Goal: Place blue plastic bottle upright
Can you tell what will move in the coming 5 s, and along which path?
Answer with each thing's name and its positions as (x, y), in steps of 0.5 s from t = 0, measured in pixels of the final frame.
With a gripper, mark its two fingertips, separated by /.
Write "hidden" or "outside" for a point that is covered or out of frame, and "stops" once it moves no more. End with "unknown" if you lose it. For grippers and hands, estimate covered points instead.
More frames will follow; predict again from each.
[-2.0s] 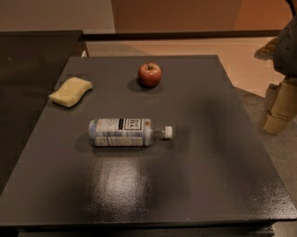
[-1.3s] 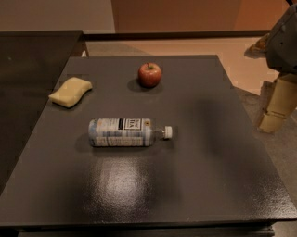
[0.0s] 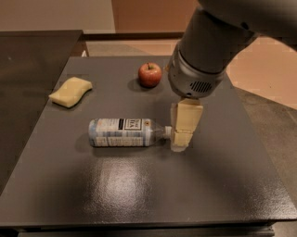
clear plastic bottle with blue and white label: (128, 132) (128, 132) (128, 132) (128, 132) (128, 132) (128, 131) (127, 126) (126, 113) (126, 103) (123, 95) (117, 87)
robot gripper: (177, 149)/(167, 75) (167, 155)/(159, 83) (156, 161)/(151, 91) (150, 165)/(147, 100) (145, 164)/(143, 108) (143, 148)/(142, 122) (143, 138)/(142, 114) (146, 122)/(141, 99) (147, 109)/(137, 87) (143, 99)/(127, 78) (137, 89)/(117, 69)

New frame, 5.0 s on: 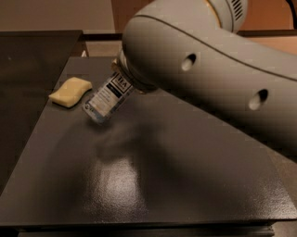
clear plastic bottle with blue and white label: (117, 87) (116, 86) (114, 81) (110, 74) (106, 67) (100, 61) (93, 55) (94, 54) (97, 56) (97, 63) (101, 72)
robot gripper: (137, 89)/(117, 69) (133, 85)/(117, 66) (119, 70)/(114, 58) (102, 57)/(120, 54) (94, 50)/(114, 46) (84, 45)/(105, 41) (77, 39)/(98, 35) (74, 43)/(97, 35) (77, 51)/(99, 42) (78, 59)/(101, 48) (83, 69)/(107, 56)

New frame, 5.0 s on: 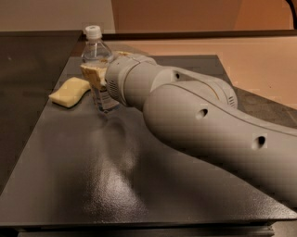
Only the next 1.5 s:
clear plastic bottle with blue and white label: (101, 72) (107, 80) (111, 85) (113, 87)
robot gripper: (83, 69)/(107, 56) (90, 78)/(115, 64) (95, 83)/(119, 69) (97, 86)/(122, 71)

